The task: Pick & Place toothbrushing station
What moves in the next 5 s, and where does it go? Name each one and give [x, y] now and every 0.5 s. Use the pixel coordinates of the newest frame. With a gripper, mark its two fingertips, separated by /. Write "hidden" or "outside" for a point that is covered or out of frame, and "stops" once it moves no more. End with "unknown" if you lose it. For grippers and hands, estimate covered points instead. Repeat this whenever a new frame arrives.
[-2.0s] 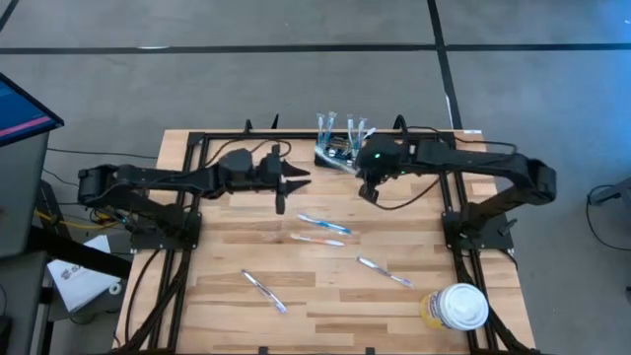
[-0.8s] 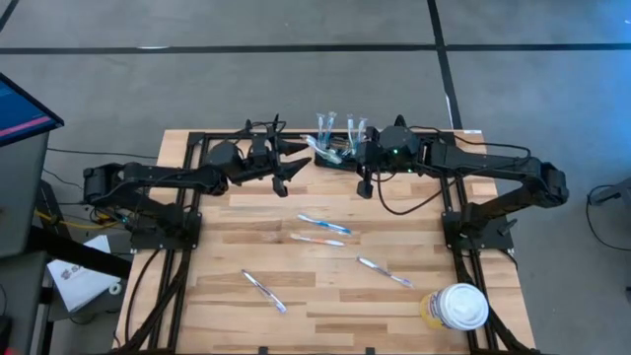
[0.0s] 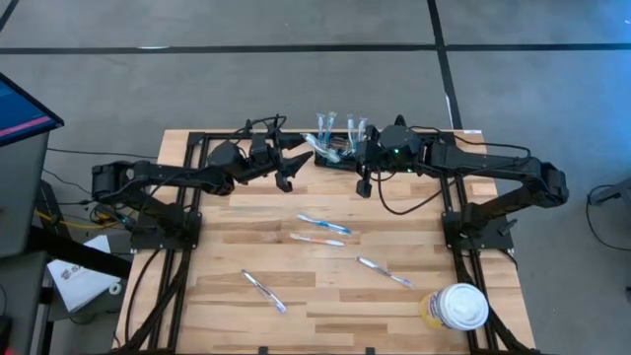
robot's left gripper: [310, 137]/[313, 151] [318, 136]/[321, 151] [319, 140]/[320, 148] [320, 145]/[320, 146] [319, 140]/[319, 140] [318, 135]/[318, 135] [318, 132]/[318, 132] [319, 131]/[319, 131] [320, 134]/[320, 134] [322, 141]/[322, 141] [321, 141]/[321, 142]

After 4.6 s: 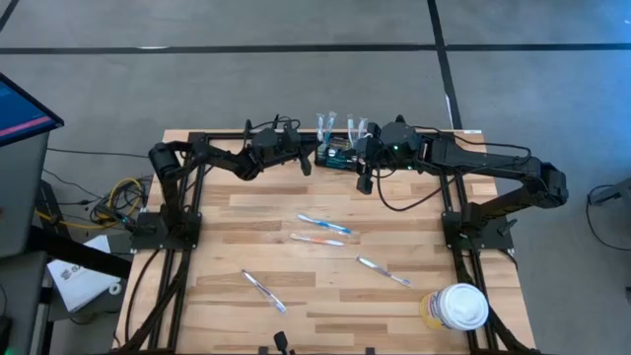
robot's left gripper: [322, 141]/[322, 142] [321, 141]/[321, 142] [319, 138]/[322, 143] [313, 133]/[318, 142] [305, 142]/[309, 151] [303, 182]/[305, 192] [303, 219]/[302, 230] [291, 228]/[290, 238] stops

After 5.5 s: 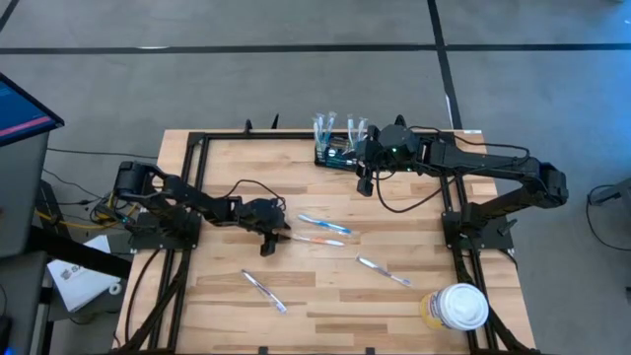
orange wrapped toothbrush: [317, 240] [318, 240] [321, 236] [318, 228] [324, 202] [323, 193] [321, 191] [320, 191] [321, 183] [321, 175] [324, 161]
robot's left gripper: [291, 230]/[290, 239] [292, 234]/[292, 235] [295, 227]/[295, 227] [300, 208]/[300, 208] [310, 184]/[310, 184] [313, 175]/[313, 175] [311, 173]/[311, 173] [311, 173]/[311, 173] [311, 173]/[311, 173] [307, 165]/[308, 167] [303, 158]/[304, 160]
robot's right gripper: [341, 166]/[343, 158] [341, 166]/[343, 158] [341, 166]/[343, 158] [339, 176]/[340, 169] [340, 180]/[340, 173] [327, 187]/[327, 180] [322, 187]/[322, 180] [314, 188]/[314, 181] [315, 186]/[315, 184] [314, 182]/[314, 181] [321, 161]/[321, 161]

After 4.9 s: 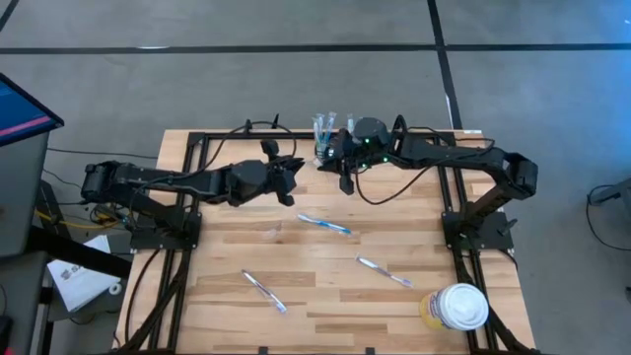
orange wrapped toothbrush: [321, 169] [335, 145] [350, 138] [353, 138] stops
robot's right gripper: [319, 167]/[319, 166] [330, 139]/[330, 139] [350, 127]/[350, 127] [354, 127]/[354, 126] [356, 128]/[356, 128] [349, 132]/[350, 131] [349, 134]/[349, 134] [349, 141]/[350, 137] [352, 143]/[353, 139] [352, 147]/[353, 142] [351, 144]/[352, 137]

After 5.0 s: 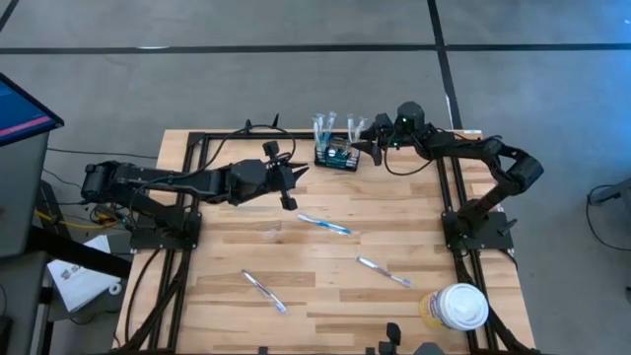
robot's left gripper: [308, 164]/[308, 166] [308, 164]/[308, 166] [308, 164]/[308, 166] [308, 164]/[308, 166] [307, 164]/[308, 166] [308, 164]/[308, 166] [308, 166]/[309, 168] [310, 183]/[311, 186] [307, 206]/[308, 208] [307, 211]/[308, 214] [308, 214]/[308, 216]
robot's right gripper: [351, 144]/[352, 137] [351, 145]/[352, 141] [350, 148]/[350, 144] [348, 146]/[350, 138] [356, 137]/[357, 130] [379, 186]/[380, 181] [389, 228]/[390, 222] [396, 253]/[397, 247] [403, 265]/[404, 260] [401, 274]/[403, 269] [393, 280]/[396, 274]

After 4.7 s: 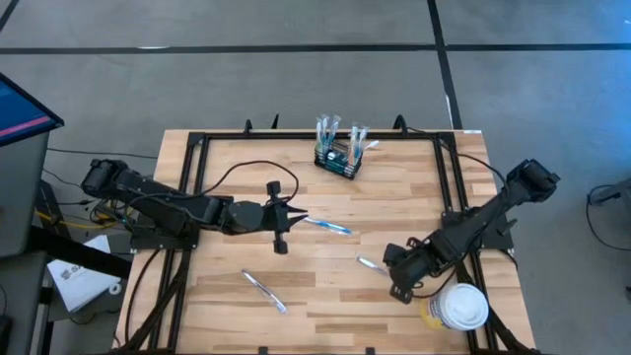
purple wrapped toothbrush: [385, 272] [385, 272] [385, 272] [381, 270] [374, 267] [368, 263] [339, 246] [316, 225] [299, 206] [289, 195] [289, 190]
robot's left gripper: [308, 211]/[308, 214] [308, 214]/[309, 216] [308, 214]/[309, 216] [308, 214]/[309, 216] [308, 214]/[309, 216] [309, 214]/[309, 216] [309, 215]/[309, 217] [309, 218]/[309, 220] [307, 205]/[305, 215] [307, 200]/[304, 205] [305, 196]/[304, 198]
robot's right gripper: [396, 280]/[398, 274] [394, 281]/[398, 272] [395, 285]/[400, 275] [395, 285]/[398, 278] [395, 284]/[395, 283] [385, 270]/[385, 270] [353, 252]/[353, 252] [337, 235]/[337, 235] [319, 220]/[319, 220] [307, 212]/[307, 212] [305, 205]/[305, 205]

